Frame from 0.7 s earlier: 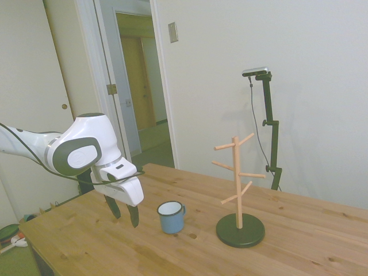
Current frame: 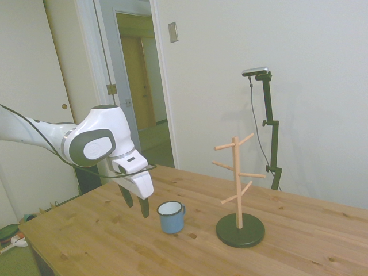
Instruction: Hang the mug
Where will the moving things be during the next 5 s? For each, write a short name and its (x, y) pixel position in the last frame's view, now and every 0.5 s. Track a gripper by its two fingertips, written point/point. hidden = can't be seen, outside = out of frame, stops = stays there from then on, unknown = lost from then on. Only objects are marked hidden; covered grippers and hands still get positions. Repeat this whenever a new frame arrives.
gripper: (146, 215)/(132, 205) (165, 207)/(152, 196) (177, 206)/(165, 195) (174, 205)/(162, 195) (175, 207)/(163, 197) (173, 209)/(161, 199) (171, 210)/(160, 200) (170, 211)/(161, 203) (169, 211)/(164, 206) (167, 208)/(166, 208) (168, 201)/(168, 201)

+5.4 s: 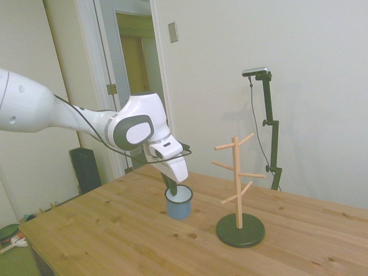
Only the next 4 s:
blue enamel mug: (179, 202) (188, 190) (197, 178) (205, 169) (204, 168) (198, 167) (205, 166) (209, 172) (214, 178)
gripper: (173, 195)/(173, 194) (180, 176)/(180, 175) (192, 165)/(192, 165) (200, 159)/(200, 159) (197, 159)/(197, 159) (193, 158)/(193, 158) (200, 157)/(200, 157) (211, 168)/(211, 168) (208, 171)/(208, 170)

